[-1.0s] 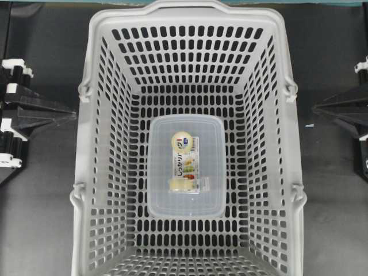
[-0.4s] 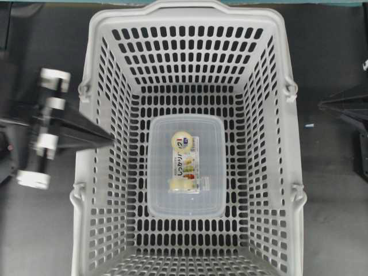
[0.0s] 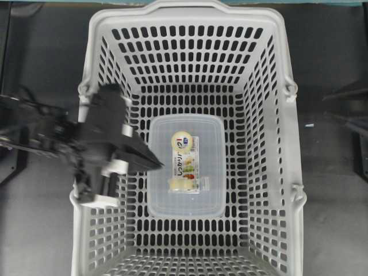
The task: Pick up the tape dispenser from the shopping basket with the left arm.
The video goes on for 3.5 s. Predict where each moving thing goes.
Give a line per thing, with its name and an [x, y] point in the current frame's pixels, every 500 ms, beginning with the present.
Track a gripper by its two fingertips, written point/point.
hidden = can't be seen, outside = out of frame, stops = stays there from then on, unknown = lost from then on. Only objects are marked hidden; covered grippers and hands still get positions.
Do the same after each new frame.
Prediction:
clear tape dispenser: [189, 185] [189, 185] [189, 185] [193, 174] [193, 161] [192, 155] stops
left gripper: [163, 164]/[162, 167] [175, 156]/[174, 194] [185, 167]/[183, 203] [186, 162]/[186, 186] [184, 150]/[186, 173] [183, 143]/[186, 169] stops
right gripper: [323, 98]/[325, 112] [328, 86]/[333, 122] [331, 86]/[335, 122] stops

